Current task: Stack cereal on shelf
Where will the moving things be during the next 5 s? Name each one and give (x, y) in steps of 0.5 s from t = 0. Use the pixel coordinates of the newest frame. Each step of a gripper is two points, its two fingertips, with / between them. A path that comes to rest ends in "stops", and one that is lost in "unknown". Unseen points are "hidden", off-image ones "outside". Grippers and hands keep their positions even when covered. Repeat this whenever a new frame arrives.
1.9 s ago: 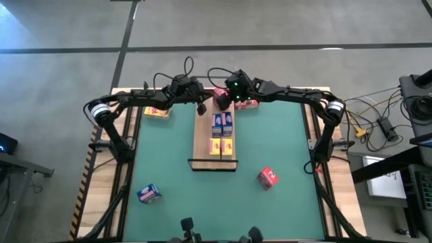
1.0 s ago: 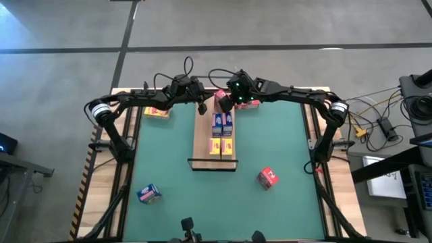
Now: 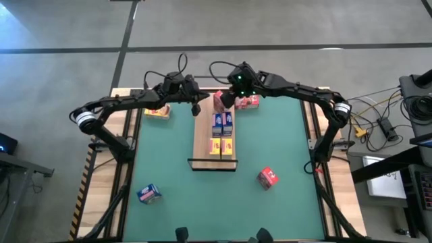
robot's left gripper: (209, 95)/(209, 95) (211, 104)/(211, 104) (213, 99)/(213, 99) (214, 97)/(214, 97) (215, 96)/(215, 96) (213, 98)/(213, 98) (212, 99)/(212, 99) stops
robot's right gripper: (222, 95)/(229, 89) (230, 92)/(231, 91) (232, 96)/(232, 96) (230, 102)/(230, 102) (230, 106)/(230, 106) (234, 103)/(234, 103) (225, 88)/(225, 88) (222, 94)/(222, 94) (223, 99)/(223, 99) (221, 101)/(222, 101) (219, 97)/(219, 97)

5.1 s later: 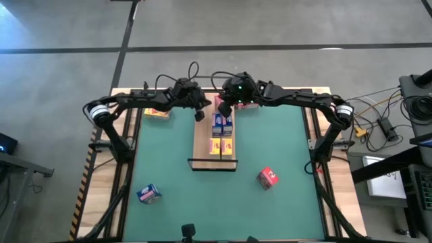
red cereal box: (246, 102) (246, 102) (246, 102) (246, 102) (246, 102) (246, 102) (246, 102) (246, 102) (246, 102) (246, 103) (250, 114)
robot's left gripper: (211, 103)/(211, 103) (215, 104)/(215, 104) (218, 103)/(218, 103) (217, 105)/(217, 105) (219, 108)/(219, 108) (218, 104)/(218, 104) (214, 99)/(214, 99) (210, 101)/(210, 101) stops
robot's right gripper: (219, 96)/(219, 96) (219, 96)/(219, 96) (219, 97)/(219, 97) (223, 98)/(223, 98) (227, 96)/(227, 96) (228, 99)/(229, 99) (246, 96)/(246, 96) (253, 102)/(253, 102) (254, 105)/(254, 105) (247, 96)/(248, 96) (251, 106)/(251, 106)

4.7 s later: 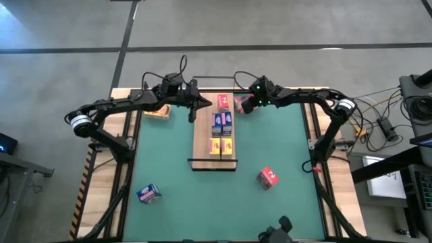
red cereal box: (246, 103) (252, 121) (256, 139) stops
robot's left gripper: (211, 104)/(211, 104) (212, 104)/(212, 104) (211, 108)/(211, 108) (213, 128)/(213, 128) (215, 149)/(215, 149) (211, 168)/(211, 168) (213, 176)/(213, 176) (214, 176)/(214, 176) (215, 175)/(215, 175) stops
robot's right gripper: (247, 100)/(247, 100) (252, 113)/(252, 113) (256, 134)/(256, 134) (265, 135)/(265, 134) (264, 138)/(265, 138) (265, 140)/(265, 140) (267, 138)/(267, 138) (261, 163)/(261, 163) (277, 175)/(277, 175) (268, 180)/(275, 173) (264, 179)/(274, 169)

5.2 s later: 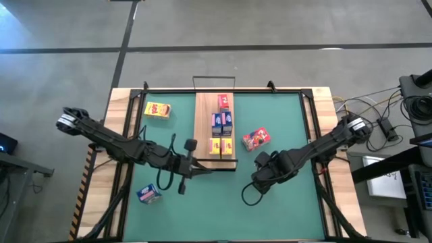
red cereal box: hidden hidden hidden hidden (227, 128) (217, 102) (208, 90) (207, 92) (208, 95) (210, 100) (211, 102)
robot's left gripper: (211, 172)/(211, 172) (209, 170)/(209, 170) (200, 165)/(200, 165) (191, 149)/(191, 149) (188, 145)/(188, 145) stops
robot's right gripper: (264, 179)/(272, 170) (266, 178)/(270, 173) (269, 176)/(272, 172) (253, 165)/(254, 160) (239, 126)/(240, 121) (227, 100)/(230, 96) (214, 90)/(218, 86) (209, 90)/(213, 87) (209, 92)/(213, 89) (209, 96)/(213, 92) (208, 98)/(212, 94)

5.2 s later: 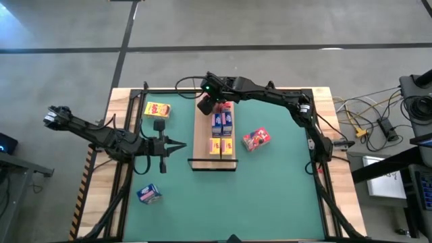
robot's left gripper: (186, 144)/(186, 144) (186, 144)/(186, 144) (187, 145)/(187, 145) (198, 136)/(198, 136) (197, 94)/(197, 94) (202, 87)/(202, 87) (208, 92)/(208, 92) (201, 94)/(201, 94) (201, 100)/(201, 100) (208, 97)/(208, 97) (208, 102)/(208, 102)
robot's right gripper: (207, 99)/(213, 94) (208, 98)/(214, 92) (216, 106)/(220, 98) (225, 119)/(227, 111) (236, 117)/(237, 113) stops

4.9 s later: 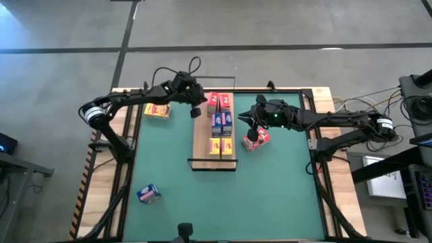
robot's right gripper: (238, 117)/(238, 116) (238, 117)/(238, 116) (238, 117)/(238, 116) (238, 117)/(238, 116) (238, 117)/(238, 116) (240, 111)/(240, 110) (242, 107)/(243, 106) (238, 89)/(238, 88) (226, 87)/(226, 86) (225, 93)/(225, 92) (226, 95)/(226, 94)

